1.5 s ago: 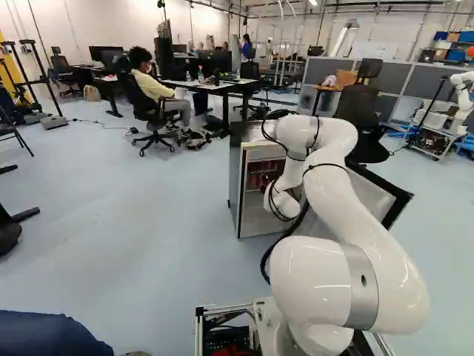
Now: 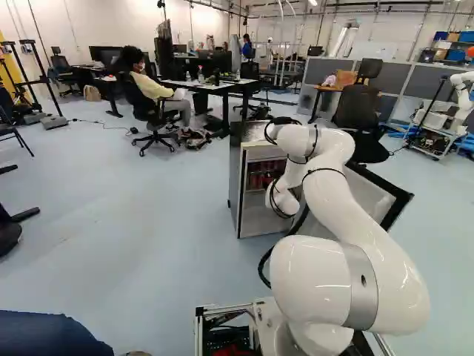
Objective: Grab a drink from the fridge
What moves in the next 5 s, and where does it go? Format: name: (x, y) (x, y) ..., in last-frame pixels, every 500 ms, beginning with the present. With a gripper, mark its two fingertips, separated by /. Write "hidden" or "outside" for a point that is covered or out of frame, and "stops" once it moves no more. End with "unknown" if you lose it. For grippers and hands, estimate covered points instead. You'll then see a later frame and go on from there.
red soda can: (270, 178) (270, 178) (270, 178) (270, 178) (270, 178) (270, 178) (271, 177) (273, 177) (276, 177) (279, 177) (282, 175)
robot's right gripper: (265, 181)/(278, 179) (265, 179)/(278, 177) (264, 177)/(277, 175) (264, 176)/(277, 174) (267, 175)/(273, 174) (267, 175)/(273, 174) (267, 173)/(274, 172) (269, 176)/(276, 175) (271, 180)/(279, 179) (275, 181)/(283, 180) (277, 181)/(286, 181)

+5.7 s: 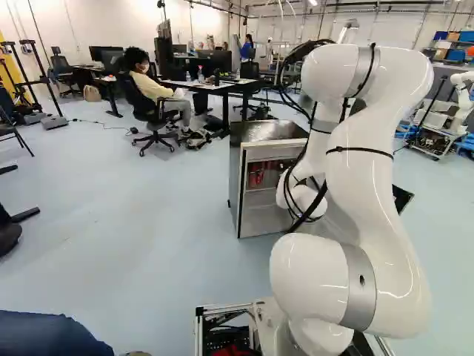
red soda can: (285, 173) (287, 171) (287, 168) (288, 164) (288, 159) hidden hidden hidden hidden hidden hidden
robot's right gripper: (278, 182)/(287, 181) (279, 177)/(288, 176) (280, 171)/(289, 170) (281, 165)/(290, 164) (281, 157)/(291, 155) (283, 155)/(293, 153) (285, 152)/(295, 151) (286, 147)/(296, 145) (285, 139)/(295, 138) (282, 131)/(292, 130) (277, 125)/(286, 124)

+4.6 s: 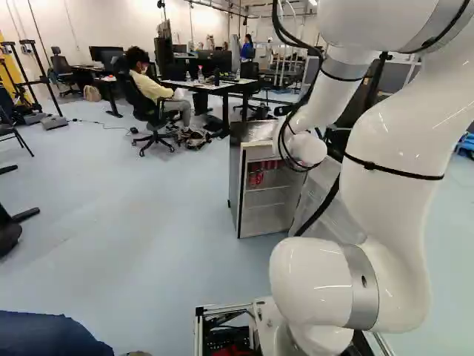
robot's right gripper: (281, 129)/(291, 128) (275, 125)/(285, 124) (268, 125)/(278, 124) (263, 126)/(272, 125) (261, 127)/(270, 126) (261, 126)/(269, 126) (254, 127)/(278, 125) (255, 129)/(280, 128) (259, 133)/(286, 132) (269, 135)/(296, 135) (279, 133)/(307, 134)

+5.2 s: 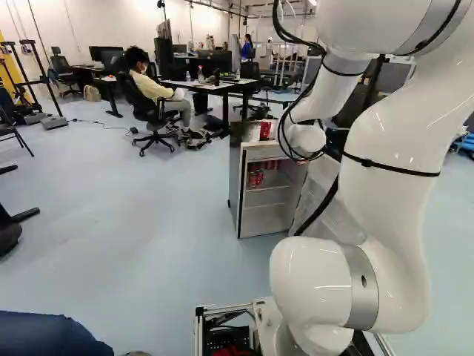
robot's right gripper: (283, 131)/(311, 132) (292, 133)/(321, 135) (300, 137)/(330, 140) (309, 139)/(339, 144) (317, 141)/(347, 148) (323, 144)/(354, 153) (332, 145)/(363, 155) (341, 144)/(372, 156) (349, 145)/(378, 159) (356, 146)/(383, 163) (364, 149)/(390, 169)

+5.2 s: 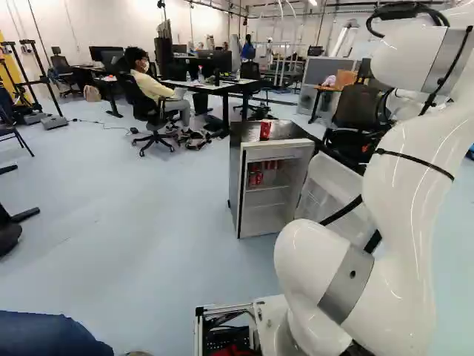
mini fridge door: (346, 211) (346, 211) (346, 211) (346, 211) (346, 211) (342, 212) (327, 215) (313, 216) (303, 214) (292, 212) (288, 210)
robot's right gripper: (363, 151)/(389, 171) (360, 158)/(385, 178) (360, 160)/(385, 180) (360, 162)/(386, 183) (356, 164)/(381, 185) (349, 166)/(374, 188) (342, 168)/(367, 190) (334, 170)/(359, 193) (326, 172)/(351, 195) (321, 179)/(349, 202) (321, 193)/(357, 211)

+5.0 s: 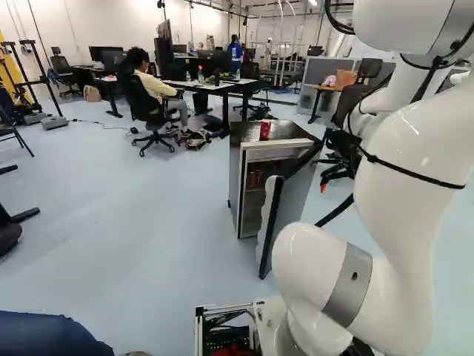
robot's right gripper: (321, 193)/(357, 211) (322, 201)/(360, 210) (319, 200)/(354, 197) (313, 189)/(340, 175) (314, 189)/(336, 172) (309, 191)/(327, 172) (306, 188)/(323, 169) (302, 186)/(319, 167) (299, 184)/(314, 165) (295, 183)/(310, 164) (290, 181)/(306, 163)

